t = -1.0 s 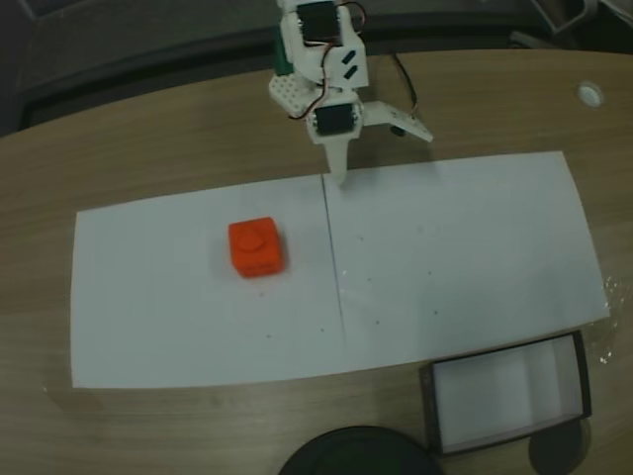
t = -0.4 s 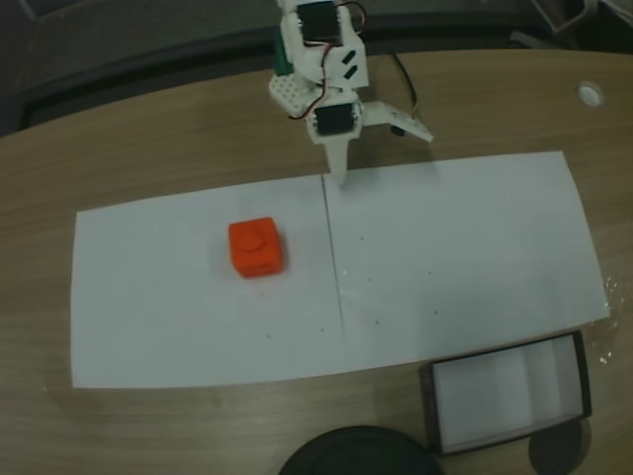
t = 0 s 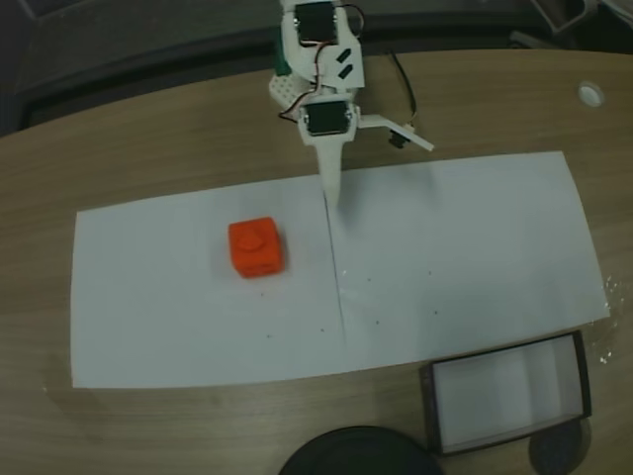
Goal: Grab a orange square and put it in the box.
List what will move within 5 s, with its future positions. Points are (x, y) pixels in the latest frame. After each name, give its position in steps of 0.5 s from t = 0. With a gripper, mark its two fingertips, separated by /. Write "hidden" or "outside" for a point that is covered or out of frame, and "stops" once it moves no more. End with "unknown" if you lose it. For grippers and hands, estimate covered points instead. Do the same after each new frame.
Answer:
orange block: (255, 247) (255, 247) (255, 247) (255, 247) (255, 247) (255, 241) (375, 248) (588, 223) (530, 365) (533, 381) (536, 398)
gripper: (334, 208)/(334, 206) (259, 189)/(266, 187) (271, 178)/(279, 164) (266, 214)/(279, 166) (261, 242)/(275, 190) (261, 255)/(266, 234) (380, 275)/(372, 254) (625, 226)/(604, 223) (544, 370)/(528, 356) (557, 360)/(541, 346) (551, 352)/(517, 322)

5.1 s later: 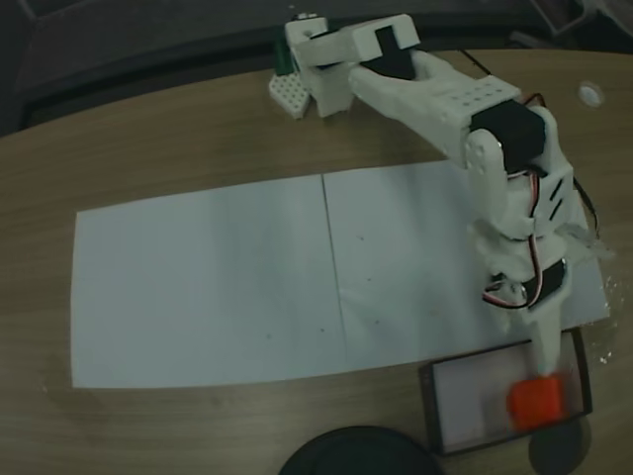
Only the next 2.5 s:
orange block: (536, 402) (550, 397) stops
gripper: (539, 353)/(511, 325) (346, 289)/(346, 289) outside outside outside (336, 61)/(336, 61)

